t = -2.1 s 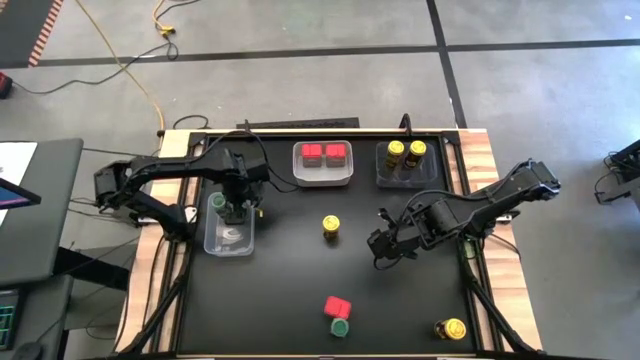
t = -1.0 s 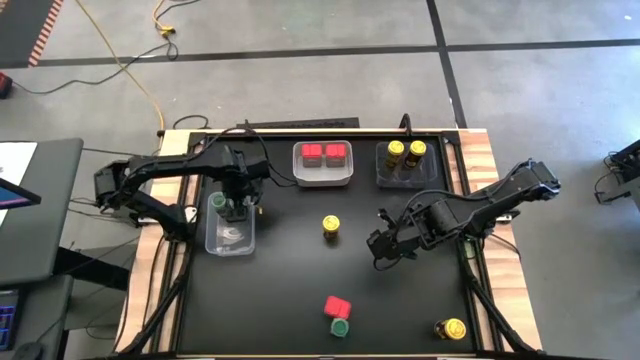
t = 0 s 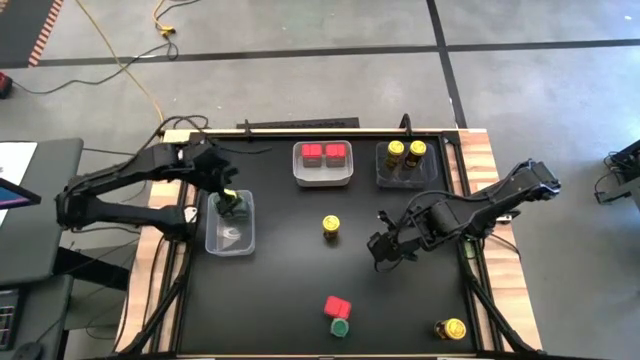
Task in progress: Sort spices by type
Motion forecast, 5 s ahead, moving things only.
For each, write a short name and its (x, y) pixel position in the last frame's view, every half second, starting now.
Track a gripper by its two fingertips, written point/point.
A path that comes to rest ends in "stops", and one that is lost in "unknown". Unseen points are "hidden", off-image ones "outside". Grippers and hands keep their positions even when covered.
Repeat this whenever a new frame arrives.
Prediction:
red-lidded spice jar: (337, 308) (337, 308) (337, 308) (337, 308) (337, 308) (337, 308) (337, 308) (338, 309) (338, 311) (343, 304) (336, 240)
robot's left gripper: (233, 185)/(241, 202) (269, 222)/(265, 244) (272, 243)/(263, 266) (257, 266)/(241, 289) (252, 262)/(241, 285) (250, 260)/(240, 283) (249, 260)/(240, 283) (249, 260)/(240, 283) (249, 260)/(240, 283) (249, 260)/(239, 283) (253, 248)/(248, 271)
robot's right gripper: (371, 238)/(388, 225) (370, 237)/(387, 225) (352, 254)/(365, 241) (306, 275)/(318, 258) (308, 300)/(321, 281) (324, 310)/(336, 290) (326, 316)/(336, 296) (326, 317)/(335, 296) (328, 320)/(338, 301) (333, 308)/(340, 294) (334, 246)/(338, 231)

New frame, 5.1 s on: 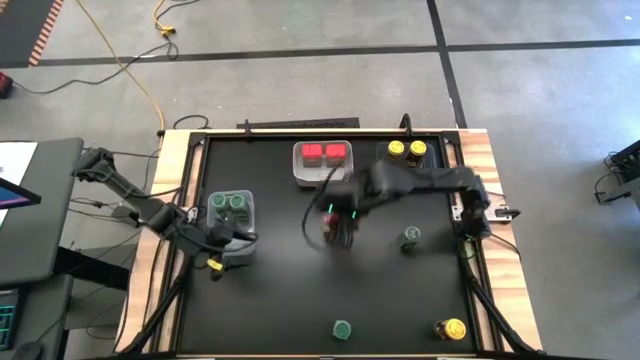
red-lidded spice jar: (334, 227) (333, 171) (336, 164) (337, 165) (336, 168) stops
robot's left gripper: (254, 243)/(250, 266) (259, 229)/(259, 251) (259, 229)/(259, 251) (259, 228)/(259, 249) (259, 228)/(259, 249) (259, 228)/(259, 249) (259, 228)/(259, 249) (258, 228)/(259, 249) (258, 237)/(255, 259) stops
robot's right gripper: (334, 227)/(338, 212) (330, 174)/(331, 159) (329, 166)/(329, 153) (333, 173)/(332, 161) (333, 177)/(333, 165) (332, 177)/(332, 163) (332, 176)/(332, 163) (331, 162)/(335, 149) (348, 186)/(357, 172) (373, 253)/(385, 240) (371, 281)/(386, 267)

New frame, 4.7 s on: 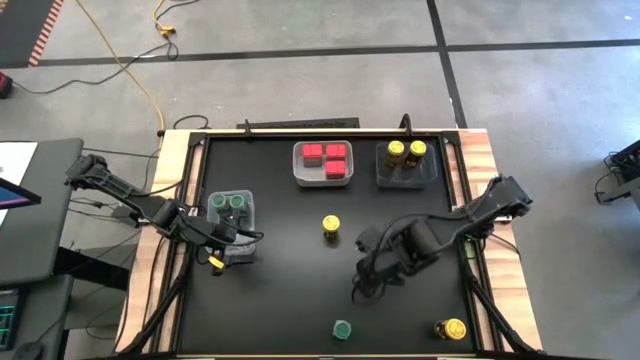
yellow-capped spice bottle: (450, 329) (450, 329) (450, 329) hidden (450, 329) (445, 329) (428, 317) (412, 305) (396, 277) (384, 193) (403, 167)
robot's left gripper: (258, 240)/(253, 263) (258, 240)/(253, 262) (258, 240)/(253, 262) (258, 240)/(254, 262) (258, 240)/(254, 262) (258, 240)/(254, 262) (258, 240)/(254, 262) (258, 240)/(254, 262) (259, 235)/(255, 258) (261, 213)/(260, 235) (260, 195)/(264, 217)
robot's right gripper: (364, 273)/(376, 260) (379, 287)/(397, 267) (418, 319)/(431, 296) (440, 333)/(456, 312) (445, 336)/(462, 318) (443, 341)/(461, 325) (449, 343)/(463, 328) (442, 339)/(455, 327) (391, 281)/(403, 273) (383, 197)/(396, 195) (401, 168)/(415, 168)

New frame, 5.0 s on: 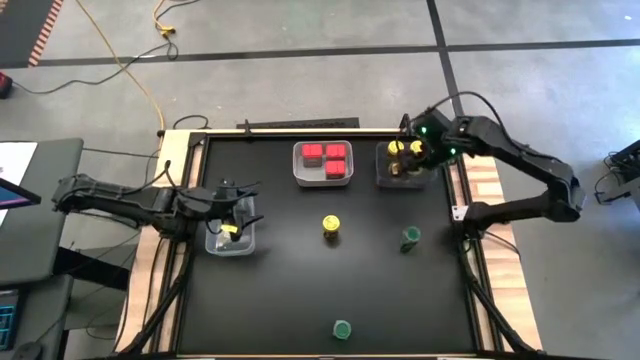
yellow-capped spice bottle: (403, 167) (414, 167) (418, 169) stops
robot's right gripper: (401, 168)/(415, 168) (408, 165)/(422, 165) (413, 169)/(428, 168) (411, 168)/(426, 168) (411, 168)/(426, 168) (409, 166)/(424, 166) (410, 171)/(425, 170) (408, 170)/(426, 170) (408, 165)/(430, 164) (409, 169)/(431, 171) (395, 222)/(416, 216)

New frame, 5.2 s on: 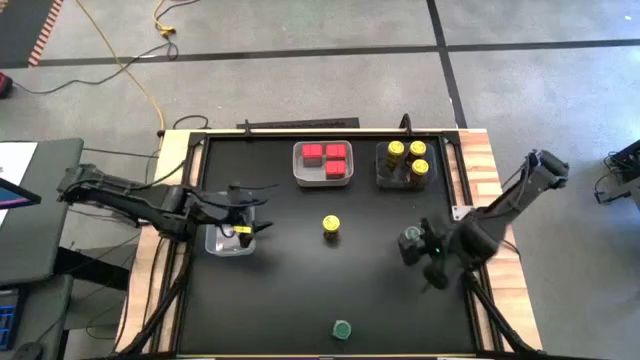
green-capped spice bottle: (342, 329) (342, 329) (342, 329) (342, 329) (342, 329) hidden hidden hidden hidden hidden (226, 225)
robot's left gripper: (267, 203)/(272, 224) (306, 227)/(312, 250) (342, 273)/(337, 299) (353, 301)/(346, 328) (349, 315)/(341, 343) (349, 321)/(342, 347) (348, 322)/(342, 347) (342, 319)/(339, 333) (306, 263)/(304, 279) (254, 229)/(254, 244) (221, 219)/(220, 232)
robot's right gripper: (399, 243)/(419, 235) (410, 263)/(425, 248) (415, 269)/(428, 250) (417, 273)/(430, 253) (417, 273)/(430, 253) (417, 274)/(429, 254) (417, 274)/(429, 254) (417, 273)/(429, 254) (414, 270)/(427, 252) (407, 260)/(423, 244) (398, 245)/(416, 234)

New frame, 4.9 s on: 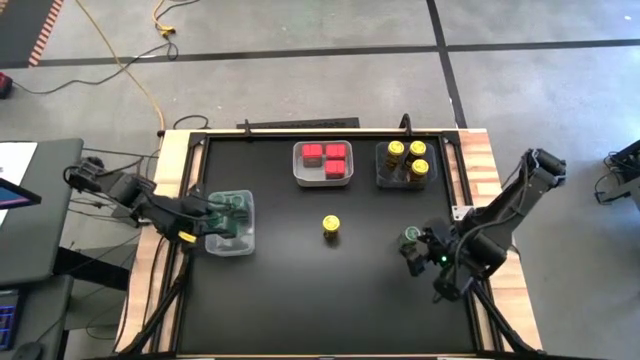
green-capped spice bottle: (227, 225) (224, 225) (220, 224) (217, 224) (226, 222) (234, 229) (236, 231) stops
robot's left gripper: (225, 219)/(223, 232) (218, 219)/(216, 232) (216, 218)/(214, 230) (221, 221)/(220, 233) (230, 216)/(231, 229) (239, 223)/(239, 235) (241, 227)/(241, 238) (245, 226)/(245, 238) stops
robot's right gripper: (399, 249)/(417, 237) (393, 235)/(413, 227) stops

